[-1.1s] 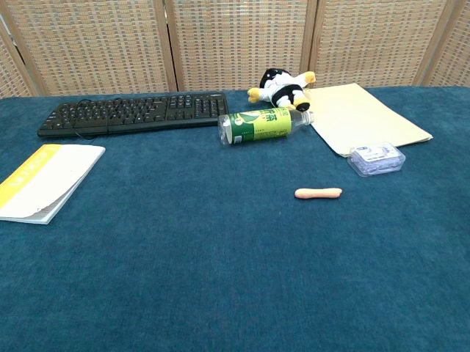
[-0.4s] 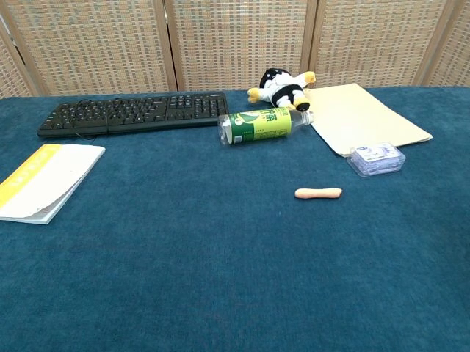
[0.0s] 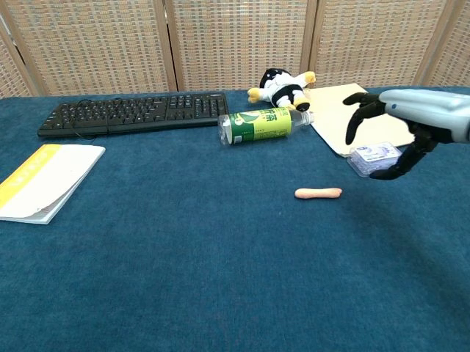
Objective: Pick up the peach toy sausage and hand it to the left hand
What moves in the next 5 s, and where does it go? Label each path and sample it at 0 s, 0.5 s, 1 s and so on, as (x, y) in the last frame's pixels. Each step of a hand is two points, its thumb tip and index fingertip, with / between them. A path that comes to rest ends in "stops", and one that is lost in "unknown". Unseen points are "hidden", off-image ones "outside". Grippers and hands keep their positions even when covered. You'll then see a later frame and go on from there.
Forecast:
peach toy sausage: (318, 193) (318, 193) (318, 193) (318, 193) (318, 193) (300, 179) (255, 139) (218, 123) (216, 129) (221, 129) (226, 130)
left robot hand: outside outside outside outside outside outside outside (89, 123)/(124, 55) (171, 137)/(196, 90) (199, 142)/(216, 109) (211, 139)/(222, 119)
right robot hand: (371, 175)/(348, 143) (345, 185)/(331, 168) (330, 197)/(320, 184) (328, 197)/(322, 187) (326, 197)/(323, 188) (311, 180)/(307, 173) (269, 142)/(266, 136) (230, 126)/(228, 121) (226, 130)/(223, 125) (230, 129)/(227, 125) (236, 128)/(232, 124)

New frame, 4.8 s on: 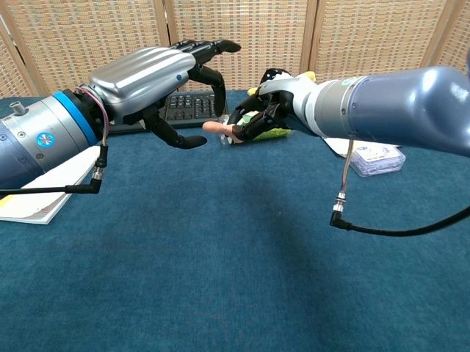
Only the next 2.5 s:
peach toy sausage: (223, 130) (228, 130) (235, 127) (235, 120) (192, 98) (126, 70)
left robot hand: (206, 140)/(219, 115) (218, 139)/(225, 122) (226, 131)/(231, 120) (205, 115)/(209, 106) (156, 90)/(160, 81) (103, 67)/(107, 56)
right robot hand: (234, 130)/(230, 125) (239, 127)/(234, 123) (245, 125)/(241, 122) (269, 127)/(264, 123) (305, 130)/(299, 130) (339, 132)/(331, 139)

